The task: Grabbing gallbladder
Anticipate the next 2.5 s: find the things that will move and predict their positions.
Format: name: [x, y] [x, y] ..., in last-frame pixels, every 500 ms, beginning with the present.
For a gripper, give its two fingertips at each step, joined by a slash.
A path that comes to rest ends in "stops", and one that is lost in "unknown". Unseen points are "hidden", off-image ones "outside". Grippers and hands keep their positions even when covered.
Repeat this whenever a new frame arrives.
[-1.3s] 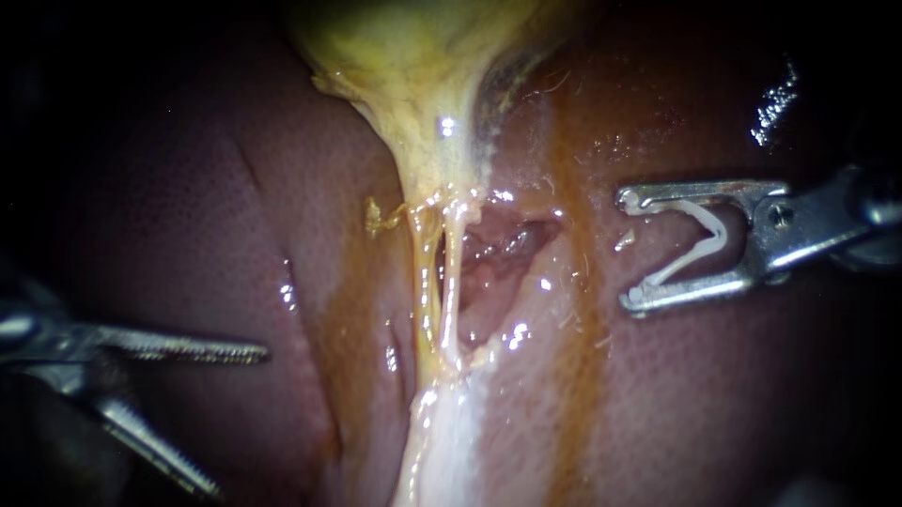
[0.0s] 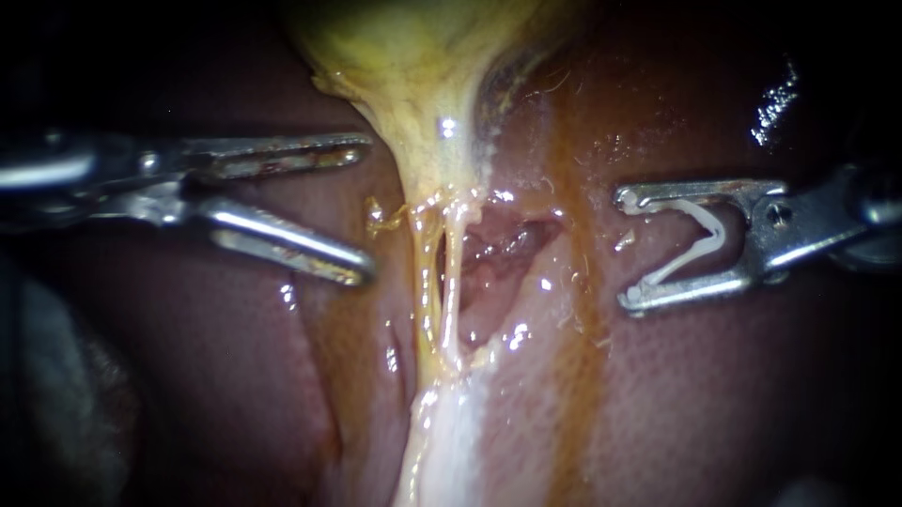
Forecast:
yellow-green gallbladder: [437, 68] [437, 68] [438, 69] [440, 68] [437, 66] [420, 54]
left gripper: [369, 145]/[372, 273] [418, 173]/[424, 247] [420, 190]/[421, 236] [417, 206]/[417, 225] [406, 193]/[404, 210] [361, 154]/[358, 170]

